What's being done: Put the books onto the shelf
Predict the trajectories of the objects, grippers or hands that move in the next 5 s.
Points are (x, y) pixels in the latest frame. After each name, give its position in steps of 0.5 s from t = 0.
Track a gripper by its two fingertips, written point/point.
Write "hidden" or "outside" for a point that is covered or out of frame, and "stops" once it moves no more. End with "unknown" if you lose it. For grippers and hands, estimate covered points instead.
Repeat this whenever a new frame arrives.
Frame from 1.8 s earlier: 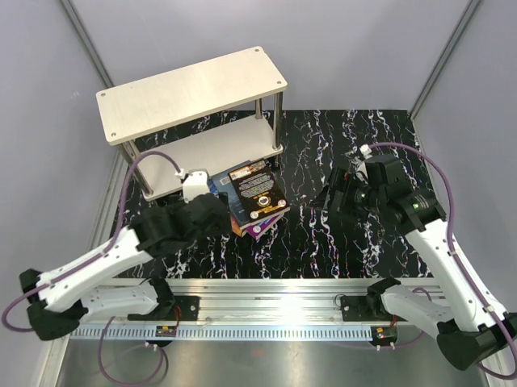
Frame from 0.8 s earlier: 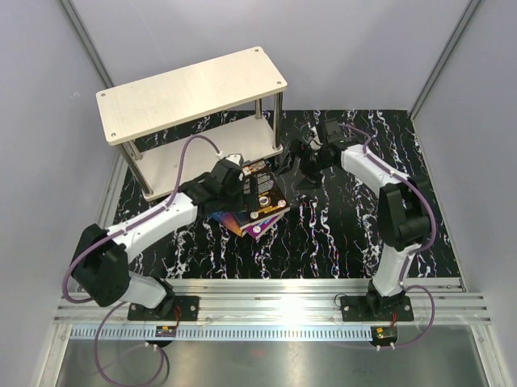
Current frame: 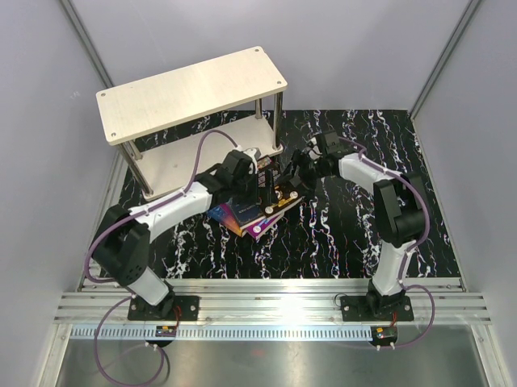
black book: (272, 187) (277, 187) (284, 201) (289, 213) (287, 195) (284, 176) (272, 156) (244, 131) (215, 106) (198, 92) (198, 92)
robot's left gripper: (255, 201)/(278, 202) (263, 202)/(287, 202) (238, 137)/(263, 141) (257, 176)/(274, 183) (268, 186)/(275, 188) (274, 181)/(275, 182) (223, 94)/(226, 93) (176, 69)/(178, 67) (164, 91)/(178, 80) (128, 122)/(153, 101) (192, 190)/(222, 179)
robot's right gripper: (276, 183)/(289, 194) (291, 186)/(294, 188) (303, 201)/(304, 202) (306, 211)/(307, 212) (307, 211)/(308, 212) (303, 206)/(314, 211) (334, 170)/(351, 175) (334, 191)/(352, 200) (331, 193)/(350, 203) (327, 194)/(345, 205) (294, 185)/(311, 201)

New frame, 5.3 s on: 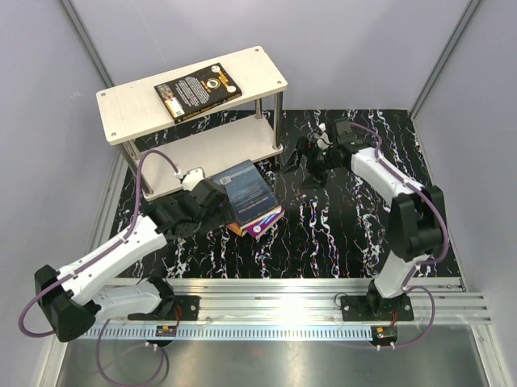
dark blue book: (246, 193) (246, 193) (247, 193) (252, 192) (266, 189) (273, 199) (279, 209) (283, 222) (286, 224) (265, 185) (213, 104)
robot's left gripper: (203, 226)/(231, 217) (224, 204)/(238, 200) (224, 198)/(235, 196) (228, 193)/(240, 192) (243, 189)/(253, 188) (243, 192)/(262, 192) (230, 172)/(255, 175) (260, 188)/(272, 195) (268, 200)/(268, 201) (255, 176)/(258, 176) (183, 84)/(186, 83)
robot's right gripper: (281, 173)/(299, 187) (275, 173)/(292, 187) (271, 168)/(287, 184) (268, 165)/(282, 182) (272, 173)/(278, 183) (280, 177)/(281, 177) (292, 194)/(292, 195) (295, 197)/(295, 197) (295, 200)/(296, 201) (301, 179)/(317, 190) (328, 201)/(350, 215)

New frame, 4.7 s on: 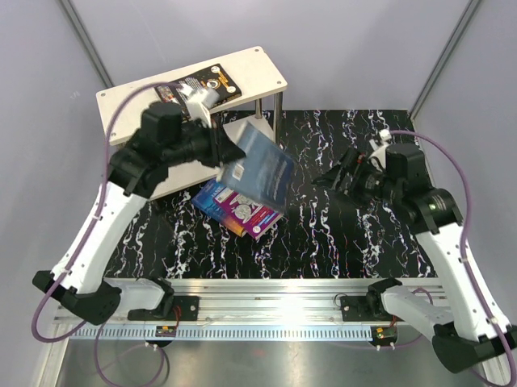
dark blue book: (256, 167) (196, 79) (196, 87) (194, 90) (192, 91) (191, 91) (191, 91) (191, 82) stops
purple book: (249, 206) (249, 206) (249, 206) (249, 206) (249, 206) (249, 206) (249, 206) (249, 206) (256, 208) (269, 201) (284, 190)
robot's left gripper: (242, 153)/(244, 153) (167, 76)/(169, 74) (167, 87)/(168, 84) (162, 94)/(164, 90) (124, 99)/(147, 75) (150, 183)/(171, 170) (192, 189)/(218, 185) (207, 179)/(230, 177) (222, 198)/(244, 197) (237, 207)/(260, 207) (232, 174)/(249, 169)
robot's right gripper: (314, 183)/(334, 196) (328, 207)/(351, 221) (329, 211)/(351, 225) (326, 211)/(348, 225) (323, 211)/(344, 225) (298, 204)/(318, 219) (292, 223)/(302, 244) (275, 211)/(282, 232) (262, 205)/(269, 226) (272, 209)/(275, 214) (295, 186)/(299, 189)

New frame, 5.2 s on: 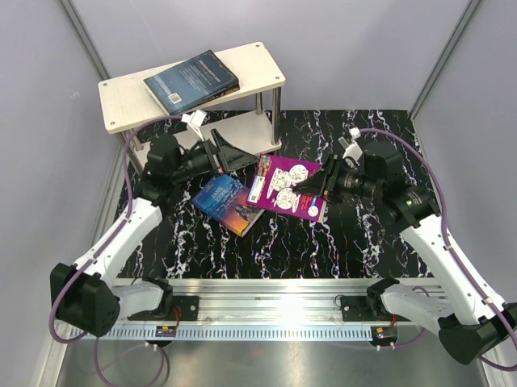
purple book: (288, 188) (288, 188) (286, 180) (281, 167) (249, 120) (202, 76) (190, 73) (188, 79) stops
robot's left gripper: (248, 162)/(257, 158) (254, 178)/(267, 178) (268, 181)/(272, 176) (272, 168)/(272, 167) (218, 79)/(221, 78) (175, 60)/(177, 56) (166, 72)/(177, 54) (138, 77)/(158, 56) (116, 125)/(142, 104) (183, 197)/(207, 188) (189, 182)/(211, 175)
robot's right gripper: (295, 190)/(299, 193) (295, 189)/(298, 192) (295, 188)/(297, 191) (294, 186)/(298, 191) (331, 154)/(349, 157) (331, 191)/(351, 197) (328, 191)/(349, 197) (326, 191)/(348, 197) (312, 200)/(334, 207) (287, 220)/(307, 232) (268, 211)/(285, 227)

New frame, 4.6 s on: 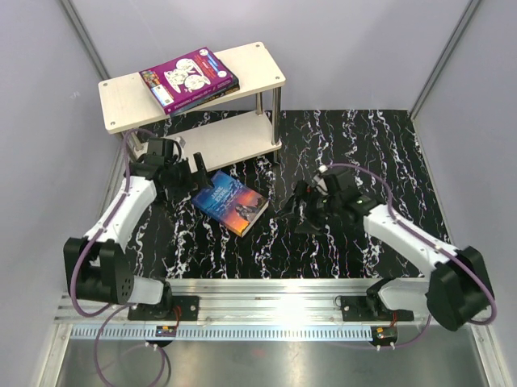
blue and orange book: (230, 203) (231, 204) (232, 204) (239, 205) (246, 206) (254, 206) (272, 197) (277, 181) (280, 173) (278, 170) (274, 164)
robot's left gripper: (189, 194)/(213, 186) (191, 181)/(213, 175) (204, 196)/(227, 193) (211, 205)/(235, 202) (213, 211)/(237, 207) (214, 188)/(236, 178) (219, 207)/(229, 184) (253, 202)/(258, 176) (268, 194)/(276, 168) (268, 190)/(275, 167) (267, 161)/(269, 155)
robot's right gripper: (277, 217)/(296, 230) (268, 211)/(284, 227) (267, 210)/(283, 226) (265, 213)/(280, 230) (267, 219)/(271, 227) (276, 215)/(278, 218) (293, 205)/(296, 209) (292, 192)/(295, 195) (296, 184)/(299, 188) (292, 176)/(294, 181) (294, 174)/(294, 180)

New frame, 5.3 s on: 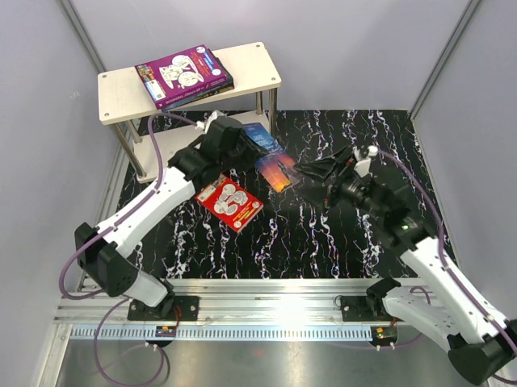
black book: (192, 82) (192, 82) (192, 82) (192, 82) (193, 80) (194, 79) (198, 78) (201, 77) stops
dark blue book: (187, 79) (187, 79) (187, 79) (187, 79) (187, 77) (189, 76) (193, 75) (196, 73) stops
purple book: (183, 76) (183, 76) (183, 76) (184, 75) (184, 74) (186, 73) (190, 71) (193, 70) stops
blue and orange book: (268, 156) (253, 161) (250, 146) (249, 129) (253, 120) (254, 115) (255, 113) (254, 112) (259, 110) (262, 109) (266, 112)
two-tier wooden shelf: (196, 113) (196, 113) (196, 113) (196, 113) (197, 112) (198, 111) (202, 109) (204, 108) stops
robot's left gripper: (261, 155)/(266, 150) (247, 154)/(254, 155) (245, 147)/(252, 148) (241, 132)/(248, 132) (249, 120)/(255, 120) (251, 113)/(257, 111) (242, 114)/(265, 106) (257, 106)/(263, 104) (258, 101)/(264, 100) (264, 106)/(269, 106) (265, 116)/(270, 116)
robot's right gripper: (296, 167)/(298, 189) (335, 192)/(348, 205) (335, 212)/(352, 228) (326, 220)/(343, 239) (325, 230)/(341, 251) (324, 245)/(339, 266) (325, 246)/(337, 268) (325, 246)/(336, 269) (325, 249)/(336, 271) stops

